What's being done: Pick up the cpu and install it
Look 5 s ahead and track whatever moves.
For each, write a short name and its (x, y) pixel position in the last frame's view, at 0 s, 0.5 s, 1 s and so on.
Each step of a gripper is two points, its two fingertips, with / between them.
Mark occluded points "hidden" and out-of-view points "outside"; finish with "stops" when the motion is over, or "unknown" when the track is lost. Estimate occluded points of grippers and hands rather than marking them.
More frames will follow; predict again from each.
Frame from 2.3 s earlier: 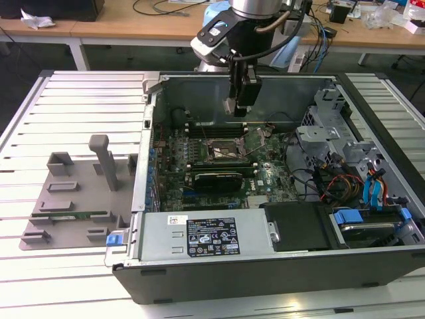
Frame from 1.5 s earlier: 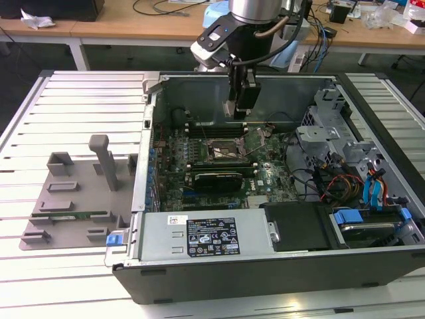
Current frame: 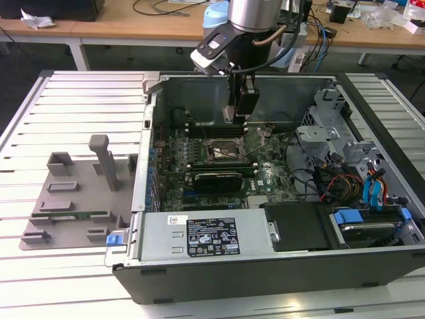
square silver CPU: (236, 114) (235, 116) (235, 117) (235, 118) (235, 119) (234, 120) (234, 122) (234, 124) (234, 126) (233, 127) (232, 129)
gripper: (237, 127)/(233, 112) (236, 128)/(233, 113) (236, 130)/(233, 115) (236, 131)/(232, 116) (236, 132)/(232, 117) (236, 133)/(232, 118) (235, 134)/(232, 119) (235, 136)/(232, 121) (235, 138)/(231, 123) (234, 140)/(231, 125) (233, 142)/(230, 128)

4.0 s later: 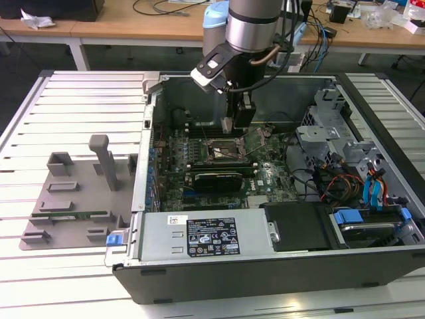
square silver CPU: (234, 126) (233, 127) (232, 129) (231, 131) (231, 132) (231, 134) (230, 136) (228, 139) (227, 142) (226, 145) (225, 147)
gripper: (235, 138)/(231, 123) (234, 140)/(231, 125) (233, 142)/(230, 128) (232, 142)/(229, 128) (232, 145)/(229, 130) (232, 146)/(229, 132) (231, 148)/(228, 134) (230, 150)/(227, 136) (227, 154)/(225, 139) (226, 156)/(224, 142) (225, 160)/(223, 146)

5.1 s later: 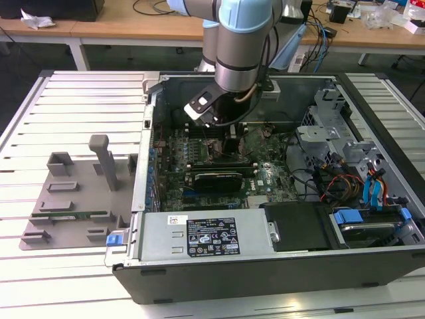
gripper: (225, 160)/(223, 146) (225, 162)/(223, 148) (225, 162)/(223, 148) (225, 163)/(223, 147) (225, 155)/(223, 143) (225, 146)/(225, 146) (225, 144)/(225, 144) (225, 143)/(225, 143) (225, 141)/(225, 141) (226, 136)/(226, 136) (226, 133)/(226, 133)

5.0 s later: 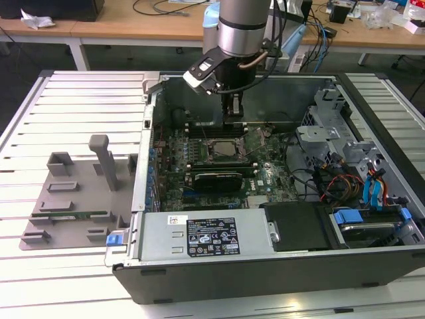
gripper: (226, 133)/(226, 133) (227, 131)/(227, 131) (227, 126)/(227, 126) (227, 126)/(227, 126) (227, 126)/(227, 126) (230, 126)/(230, 126) (238, 126)/(238, 126) (245, 126)/(245, 126) (253, 126)/(253, 126) (260, 126)/(260, 126) (264, 126)/(264, 126)

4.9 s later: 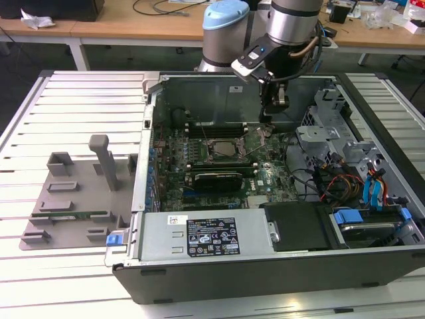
gripper: (263, 126)/(263, 126) (270, 126)/(270, 126) (278, 126)/(278, 126) (283, 129)/(283, 129) (279, 132)/(279, 132) (279, 133)/(279, 133) (278, 134)/(278, 134) (274, 136)/(274, 135) (270, 139)/(270, 138) (267, 139)/(267, 139) (264, 139)/(264, 139)

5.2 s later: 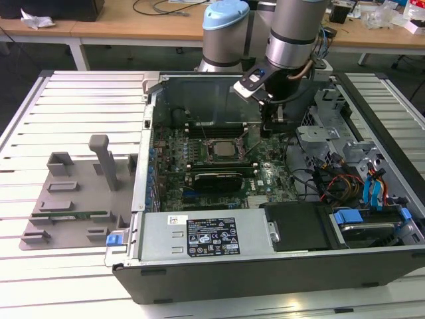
metal CPU socket retention frame: (251, 140) (250, 139) (249, 139) (247, 139) (245, 138) (244, 138) (243, 138) (241, 138) (240, 138) (230, 145) (224, 149)
gripper: (264, 139)/(263, 139) (262, 139)/(262, 139) (260, 139)/(260, 139) (258, 139)/(258, 139) (254, 139)/(254, 139) (252, 140)/(252, 139) (250, 140)/(250, 140) (249, 140)/(249, 140) (247, 141)/(247, 140) (244, 142)/(244, 142) (237, 143)/(237, 143)

